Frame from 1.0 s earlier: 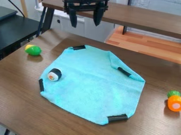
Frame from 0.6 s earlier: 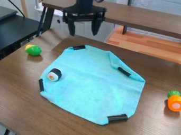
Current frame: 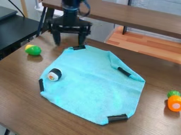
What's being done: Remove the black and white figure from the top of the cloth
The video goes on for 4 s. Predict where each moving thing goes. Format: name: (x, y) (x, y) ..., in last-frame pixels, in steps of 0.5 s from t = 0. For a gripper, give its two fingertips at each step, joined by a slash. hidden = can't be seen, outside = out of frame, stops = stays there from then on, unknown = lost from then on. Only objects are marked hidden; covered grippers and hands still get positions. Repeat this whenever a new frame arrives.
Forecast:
black and white sushi roll: (55, 75) (55, 75) (55, 75) (55, 75) (54, 75) (53, 73) (49, 67) (28, 67) (13, 73)
black robot gripper: (58, 45)/(80, 46) (54, 52)/(75, 56) (47, 58)/(66, 63) (45, 64)/(62, 69) (46, 72)/(61, 75) (46, 77)/(59, 79) (43, 71)/(55, 72) (22, 72)/(35, 72) (7, 77)/(19, 77)

